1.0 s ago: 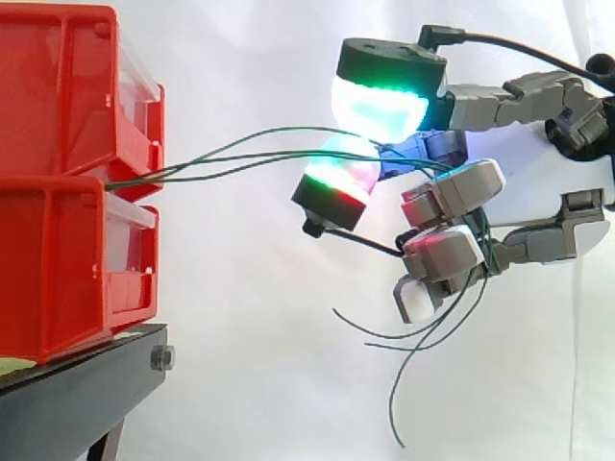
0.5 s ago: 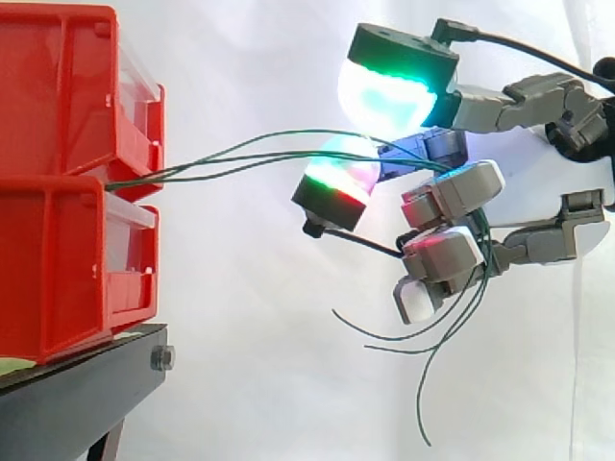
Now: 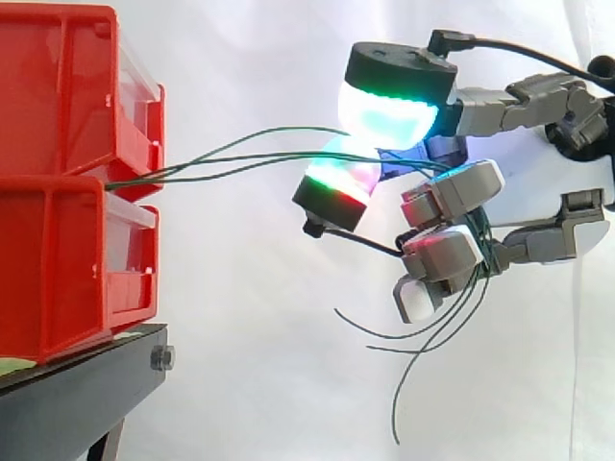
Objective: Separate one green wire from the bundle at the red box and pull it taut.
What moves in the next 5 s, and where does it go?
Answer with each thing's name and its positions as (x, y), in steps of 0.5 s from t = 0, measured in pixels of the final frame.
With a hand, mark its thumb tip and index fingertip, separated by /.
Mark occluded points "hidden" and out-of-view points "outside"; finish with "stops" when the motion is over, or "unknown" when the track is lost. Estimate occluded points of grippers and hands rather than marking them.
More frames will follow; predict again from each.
green wire: (404, 159) (390, 182) (377, 204) (363, 240) (350, 276) (342, 298) stops
green wire: (394, 161) (338, 211) (283, 260) (281, 266) (280, 272) stops
green wire: (386, 161) (326, 227) (265, 292) (267, 291) (270, 290) stops
five-fingered robot hand: (381, 136)/(355, 149) (388, 172)/(361, 179) (394, 207)/(368, 209) (417, 269)/(390, 263) (440, 330)/(412, 317) (454, 367)/(425, 350) stops

